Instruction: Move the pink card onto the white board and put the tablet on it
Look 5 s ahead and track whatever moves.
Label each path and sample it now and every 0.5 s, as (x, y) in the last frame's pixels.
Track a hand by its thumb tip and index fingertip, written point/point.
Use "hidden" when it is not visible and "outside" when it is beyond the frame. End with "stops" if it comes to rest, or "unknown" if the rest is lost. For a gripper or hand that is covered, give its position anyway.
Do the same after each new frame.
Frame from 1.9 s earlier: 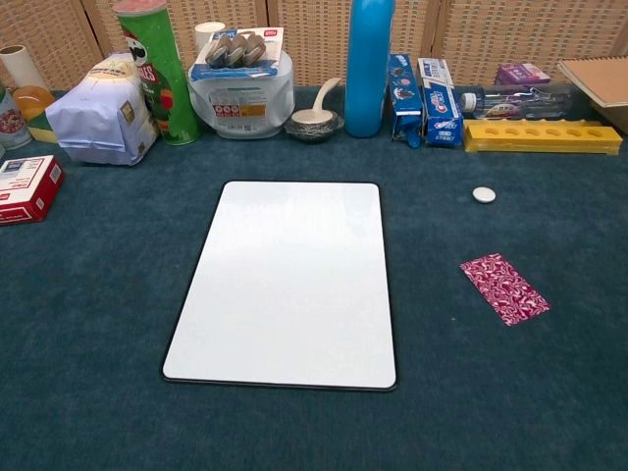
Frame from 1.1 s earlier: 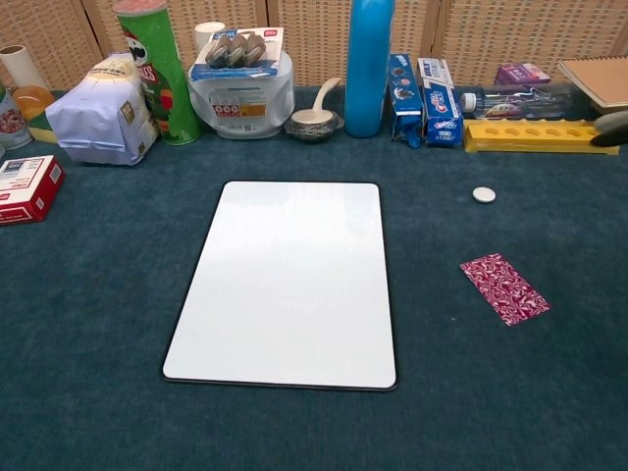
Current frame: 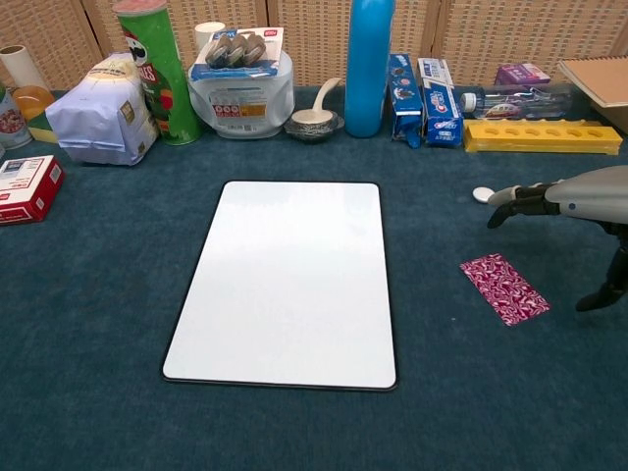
pink patterned card: (504, 289) (504, 289) (504, 289) (504, 289) (504, 289) (504, 289) (501, 290) (474, 276) (393, 267) (305, 270) (304, 268)
robot hand: (578, 308)/(490, 226) (562, 319)/(482, 237) (551, 321)/(474, 239) (547, 323)/(475, 248) (540, 323)/(474, 255) (532, 321)/(471, 257) (527, 321)/(468, 260) (503, 304)/(445, 242) (420, 294)/(367, 232) (328, 291)/(284, 225) (346, 251)/(308, 167)

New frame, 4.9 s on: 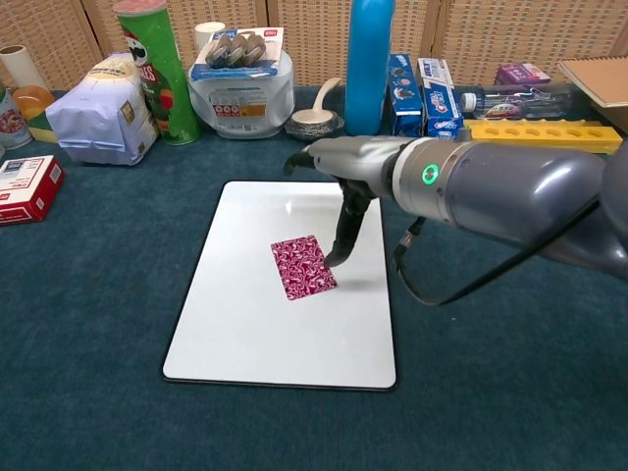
round white tablet: hidden (484, 195) (484, 195) (484, 195) (484, 195) (484, 195) (483, 195) (476, 191) (451, 191) (375, 221) (319, 257)
robot hand: (327, 263)/(287, 173) (422, 204)/(392, 146) (512, 179)/(496, 144) (501, 192)/(490, 164) (492, 204)/(481, 176) (488, 206)/(480, 183) (489, 206)/(485, 186) (483, 202)/(480, 183) (459, 202)/(454, 182) (384, 232)/(376, 210) (327, 268)/(322, 244)

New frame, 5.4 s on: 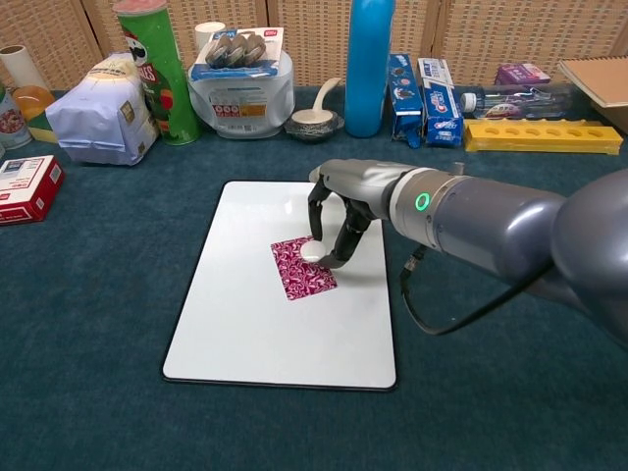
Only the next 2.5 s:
round white tablet: (314, 251) (301, 264) stops
robot hand: (322, 262)/(318, 239) (309, 273)/(298, 247) (322, 235)/(294, 167) (456, 194)/(405, 80) outside outside

